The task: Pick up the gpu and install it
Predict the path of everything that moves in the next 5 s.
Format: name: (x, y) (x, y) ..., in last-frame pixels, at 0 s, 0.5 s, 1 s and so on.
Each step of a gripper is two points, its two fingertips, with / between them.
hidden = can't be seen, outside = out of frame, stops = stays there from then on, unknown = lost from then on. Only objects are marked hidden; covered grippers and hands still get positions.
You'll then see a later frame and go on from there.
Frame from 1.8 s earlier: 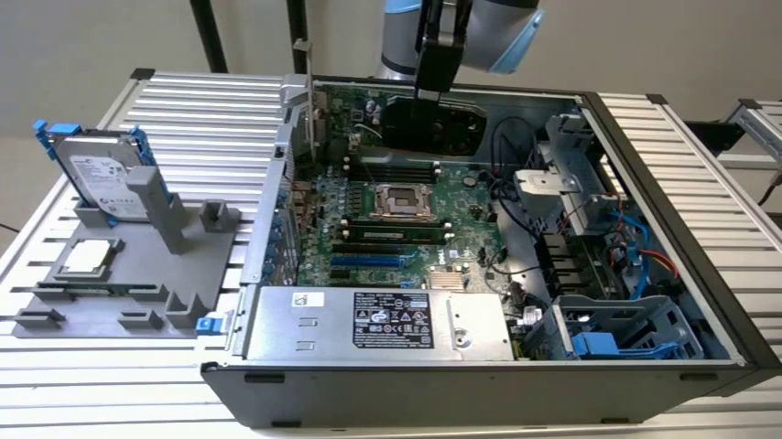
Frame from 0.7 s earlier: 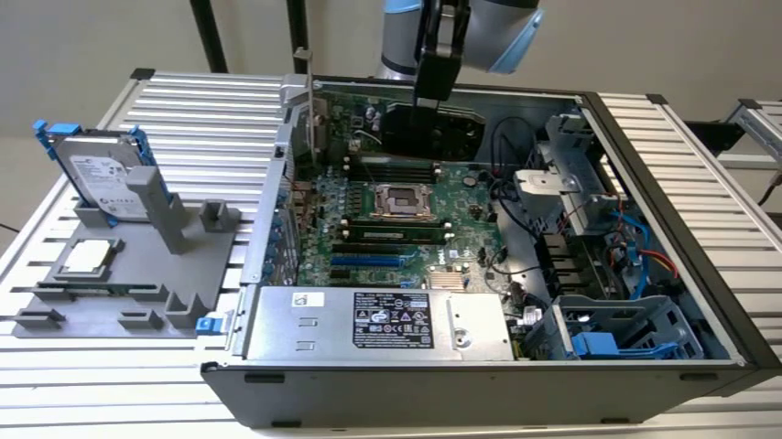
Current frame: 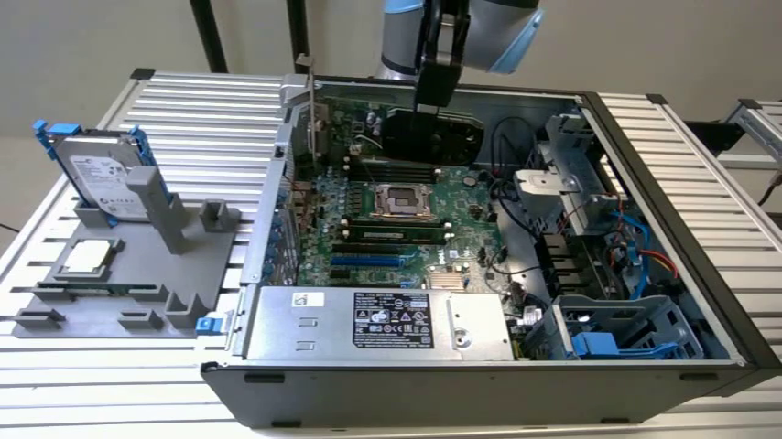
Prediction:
graphics card with black cooler: (396, 133) (397, 137) (398, 140) (398, 142) (398, 145) (398, 145) (398, 146) (398, 146) (399, 150) (400, 156) (401, 161)
gripper: (424, 126)/(424, 126) (424, 129)/(424, 129) (424, 133)/(424, 133) (424, 136)/(424, 136) (424, 139)/(424, 139) (424, 140)/(424, 140) (424, 140)/(424, 140) (424, 141)/(424, 141) (425, 144)/(425, 144) (426, 150)/(426, 150) (427, 155)/(427, 155)

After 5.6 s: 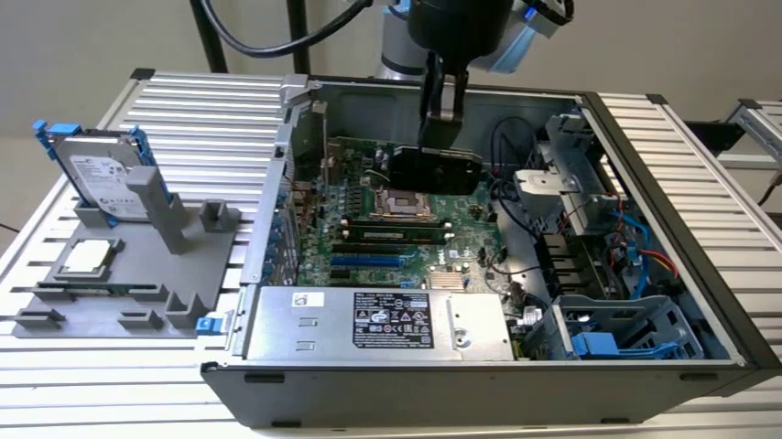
graphics card with black cooler: (402, 167) (402, 170) (402, 173) (402, 175) (401, 177) (401, 179) (400, 185) (399, 191) (398, 198) stops
gripper: (427, 161)/(427, 161) (427, 165)/(427, 165) (426, 169)/(426, 169) (426, 170)/(426, 170) (426, 171)/(426, 171) (425, 175)/(425, 175) (424, 181)/(424, 181) (423, 187)/(423, 187) (421, 193)/(421, 193) stops

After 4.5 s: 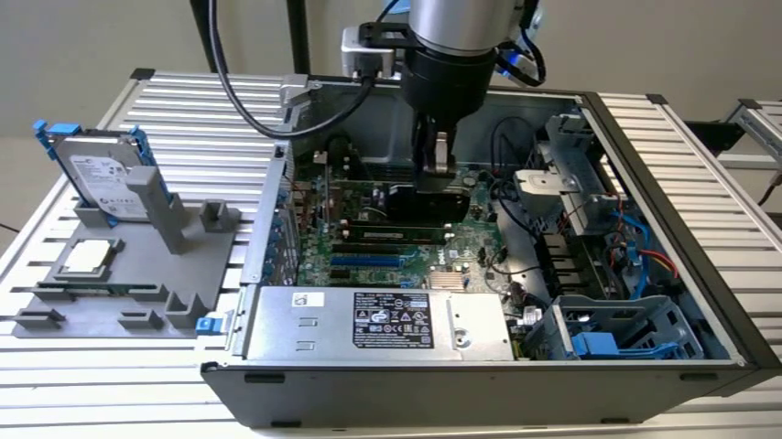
graphics card with black cooler: (397, 201) (397, 203) (395, 205) (395, 209) (395, 210) (395, 212) stops
gripper: (421, 197)/(421, 197) (420, 198)/(420, 198) (419, 201)/(419, 201) (418, 204)/(418, 204) (417, 206)/(417, 206) (417, 209)/(417, 209) stops

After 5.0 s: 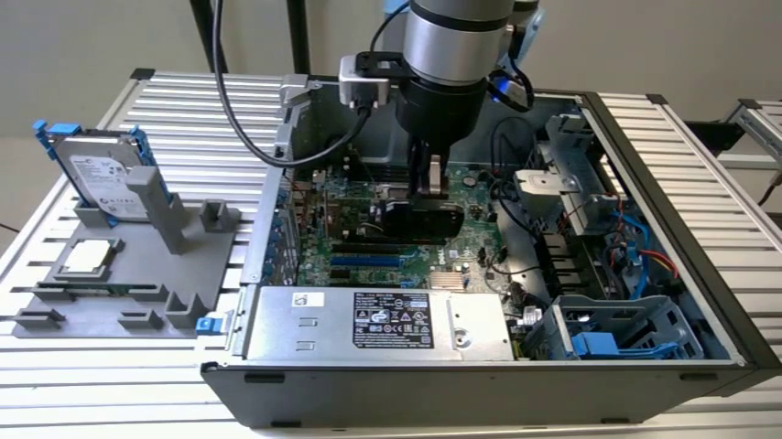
graphics card with black cooler: (395, 218) (395, 219) (395, 220) (395, 222) (395, 225) (394, 228) (393, 231) (389, 232) (384, 234) (380, 235) (375, 236)
gripper: (416, 213)/(416, 213) (416, 214)/(416, 214) (416, 215)/(416, 215) (416, 216)/(416, 216) (416, 219)/(416, 219) (416, 222)/(416, 222) (415, 225)/(415, 225) (411, 227)/(411, 227) (407, 228)/(407, 228) (403, 230)/(403, 230) (397, 232)/(397, 232)

